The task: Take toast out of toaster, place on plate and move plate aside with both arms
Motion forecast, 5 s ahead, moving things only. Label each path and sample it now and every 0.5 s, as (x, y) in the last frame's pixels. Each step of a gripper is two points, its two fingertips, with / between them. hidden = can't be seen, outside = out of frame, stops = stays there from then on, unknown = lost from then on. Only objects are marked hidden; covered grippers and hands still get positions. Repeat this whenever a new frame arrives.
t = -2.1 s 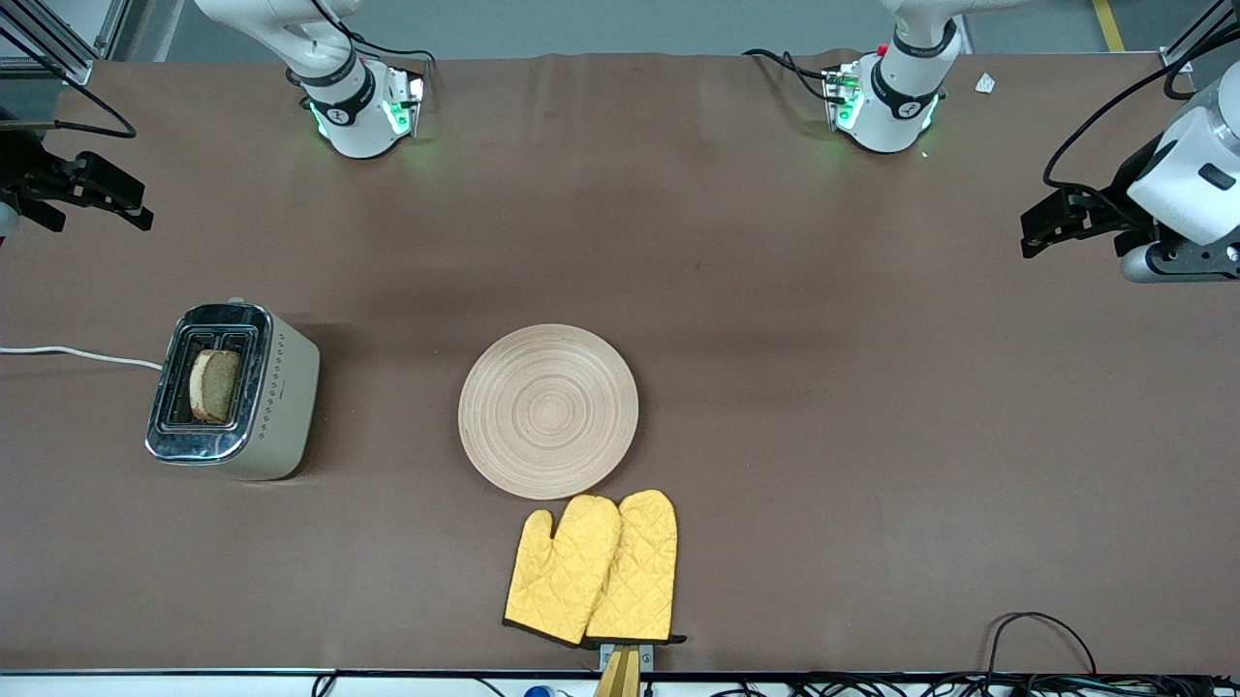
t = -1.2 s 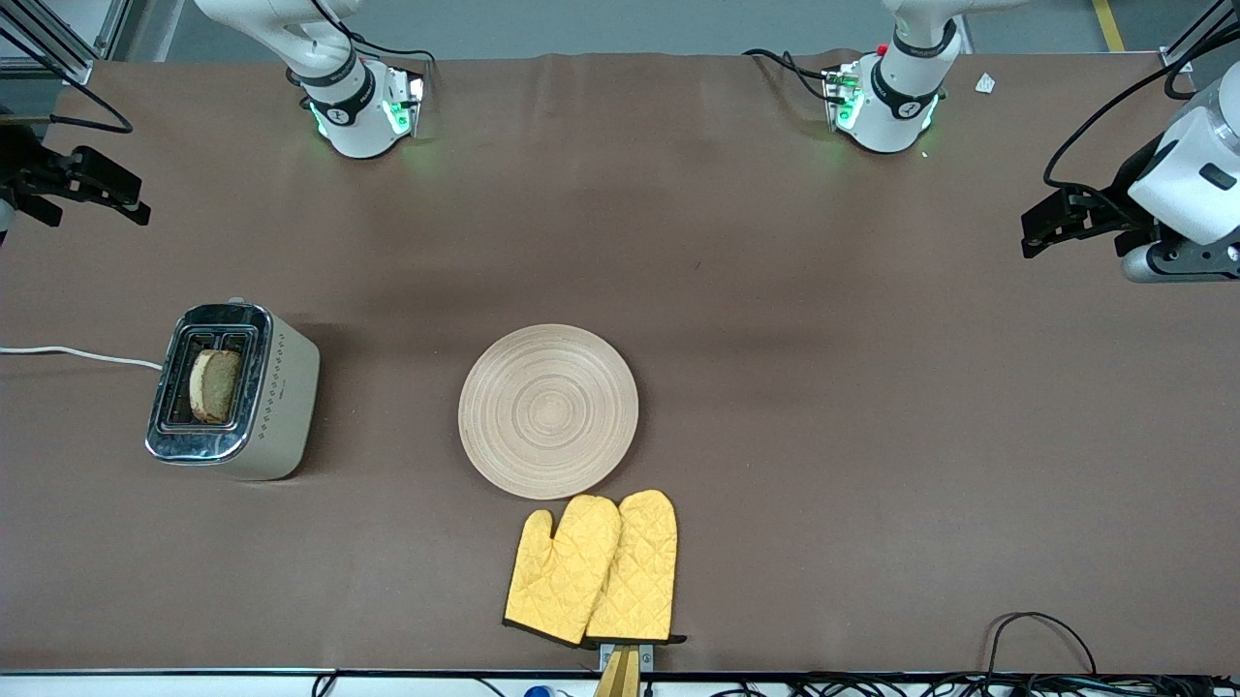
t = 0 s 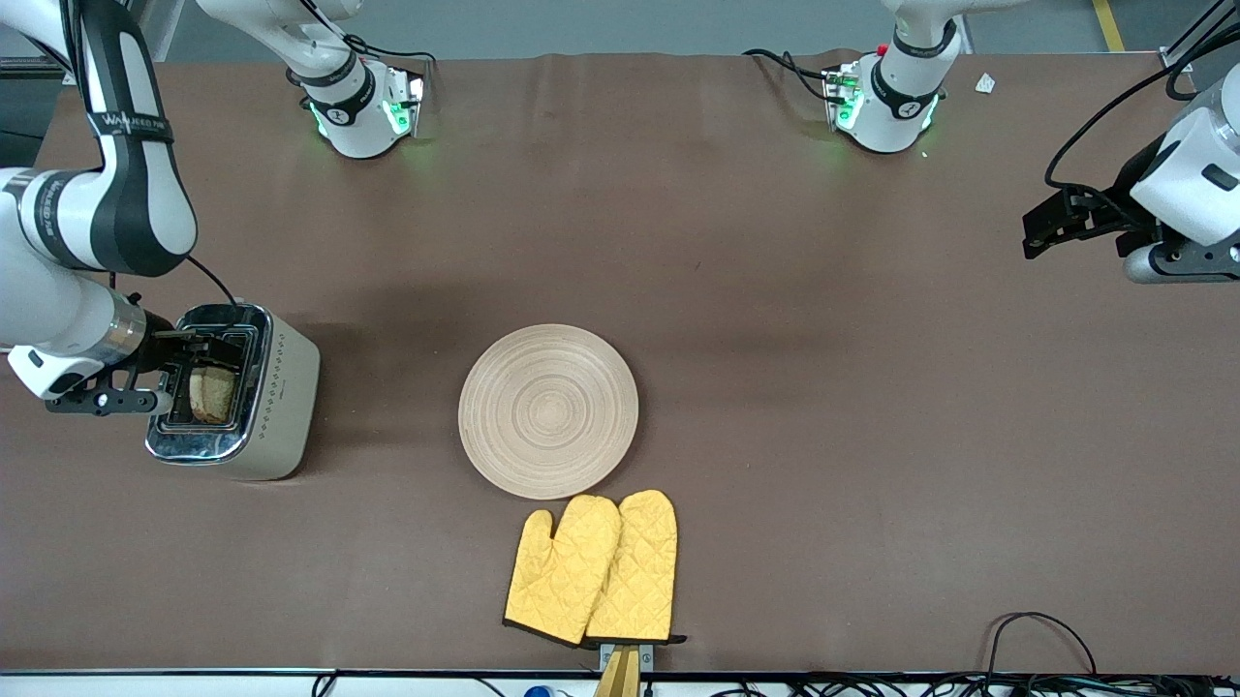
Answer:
slice of toast: (219, 387) (218, 387) (203, 367) (187, 348) (335, 365) (494, 369) (548, 384) (524, 408) stops
robot's left gripper: (1030, 251)/(1115, 250) (1030, 251)/(1116, 250) (1031, 251)/(1116, 250) (1032, 251)/(1118, 249) (1032, 251)/(1118, 249) (1033, 251)/(1119, 249) (1033, 252)/(1119, 250) (1034, 252)/(1119, 250) (1033, 251)/(1119, 250) (1003, 264)/(1082, 270) (902, 333)/(959, 343)
robot's right gripper: (172, 367)/(233, 367) (190, 374)/(221, 374) (190, 375)/(197, 375) (135, 321)/(142, 321) (296, 364)/(302, 363) (494, 343)/(499, 342) (531, 371)/(535, 372) (492, 397)/(495, 397) (467, 398)/(490, 402) (391, 404)/(439, 405) (240, 345)/(299, 344)

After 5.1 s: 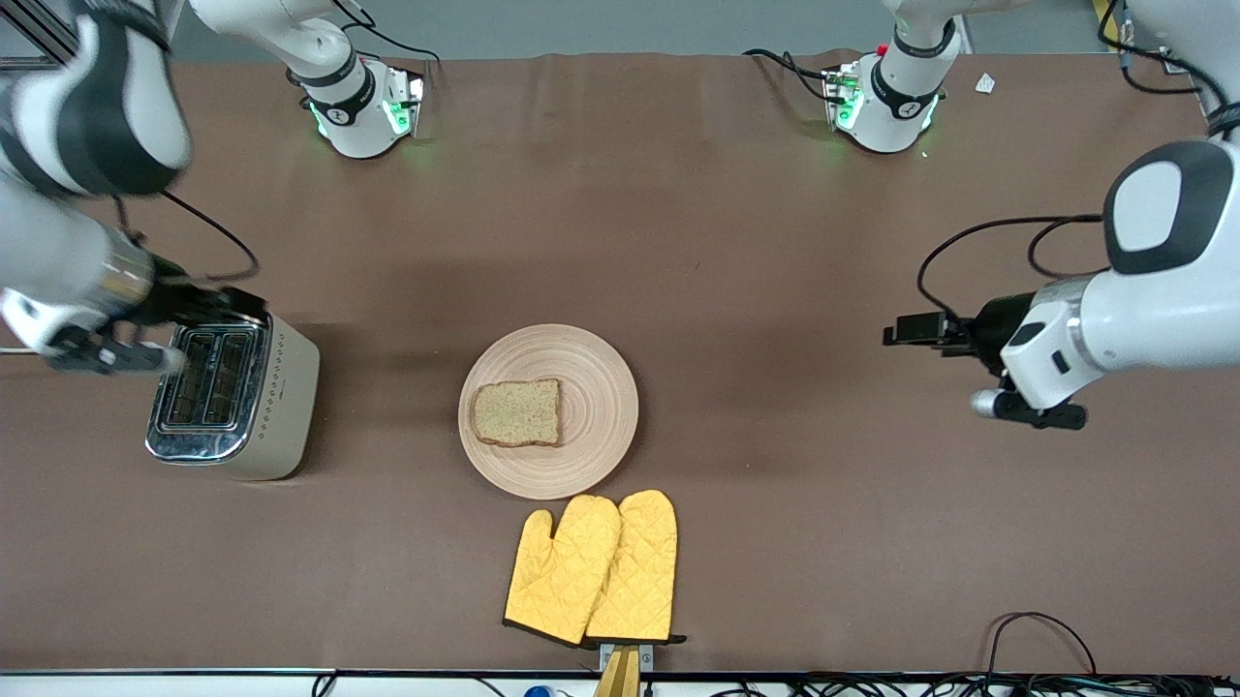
slice of toast: (517, 412) (517, 412) (517, 412) (517, 412) (517, 412) (517, 412) (517, 412) (518, 417) (542, 462) (649, 458) (757, 454)
round wooden plate: (548, 410) (548, 410) (548, 410) (548, 410) (548, 410) (548, 410) (548, 411) (548, 418) (577, 460) (685, 457) (794, 453)
robot's left gripper: (884, 339)/(938, 350) (756, 394)/(794, 416) (666, 406)/(693, 424) (649, 413)/(667, 425) (624, 405)/(640, 415) (623, 409)/(632, 414) (623, 409)/(628, 411) (623, 419)/(625, 420) (660, 457)/(662, 459) (785, 465)/(786, 467) (899, 449)/(900, 450)
robot's right gripper: (197, 321)/(262, 321) (71, 242)/(153, 242) (73, 251)/(156, 246) (62, 253)/(144, 248) stops

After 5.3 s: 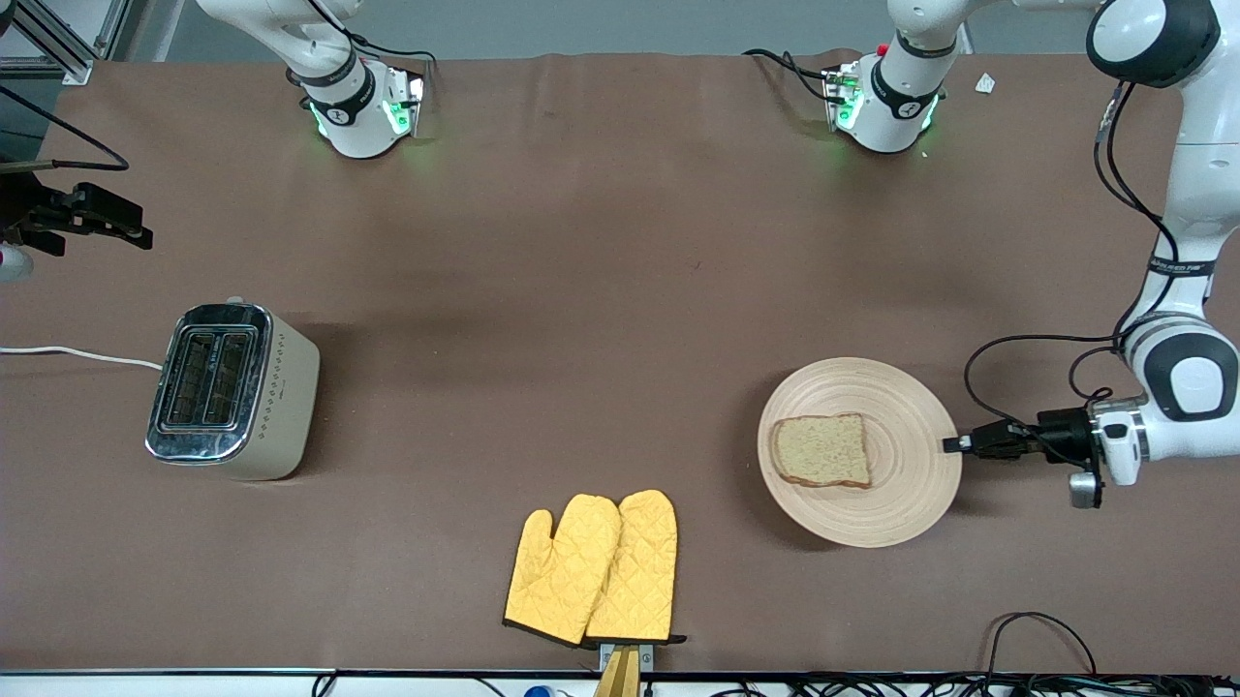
slice of toast: (821, 451) (848, 446) (874, 442) stops
round wooden plate: (858, 451) (885, 446) (911, 442) stops
robot's left gripper: (946, 447)/(947, 449) (1005, 431)/(1005, 432) (994, 429)/(994, 430) (992, 423)/(997, 428) (1035, 434)/(1056, 448) (1048, 445)/(1090, 460) (988, 415)/(1054, 418) (1015, 340)/(1100, 339) (1037, 262)/(1130, 259) (1034, 199)/(1124, 198) (1028, 194)/(1117, 193)

